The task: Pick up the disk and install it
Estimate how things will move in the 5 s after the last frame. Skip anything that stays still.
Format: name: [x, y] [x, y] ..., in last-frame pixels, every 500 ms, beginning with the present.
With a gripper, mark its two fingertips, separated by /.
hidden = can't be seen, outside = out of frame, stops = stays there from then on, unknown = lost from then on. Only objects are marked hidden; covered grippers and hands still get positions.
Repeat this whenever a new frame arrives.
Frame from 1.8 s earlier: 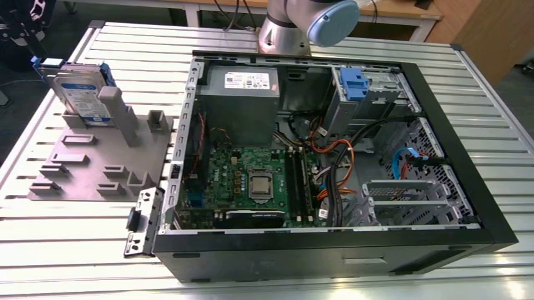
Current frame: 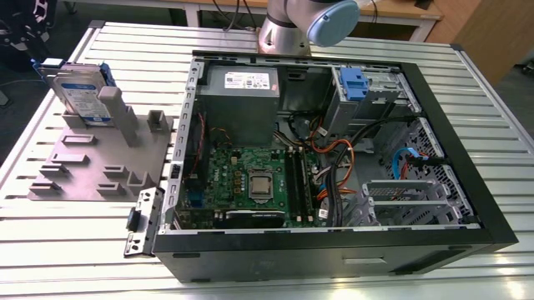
gripper: [46, 57]/[42, 59] [52, 54]/[36, 62] [54, 53]/[35, 63] [56, 54]/[38, 64] [58, 53]/[42, 64] [58, 54]/[43, 65] [58, 55]/[44, 66] [61, 54]/[45, 68] stops

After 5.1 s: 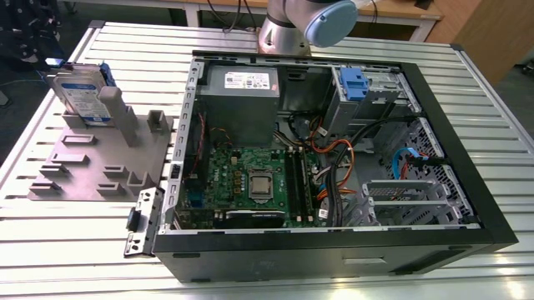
gripper: [60, 57]/[47, 71] [61, 58]/[49, 72] [62, 59]/[50, 73] [61, 60]/[50, 75] [59, 62]/[49, 76] [59, 63]/[50, 78] [61, 66]/[52, 80] [63, 67]/[54, 82] [65, 68]/[56, 83] [66, 70]/[57, 85] [67, 72]/[59, 87]

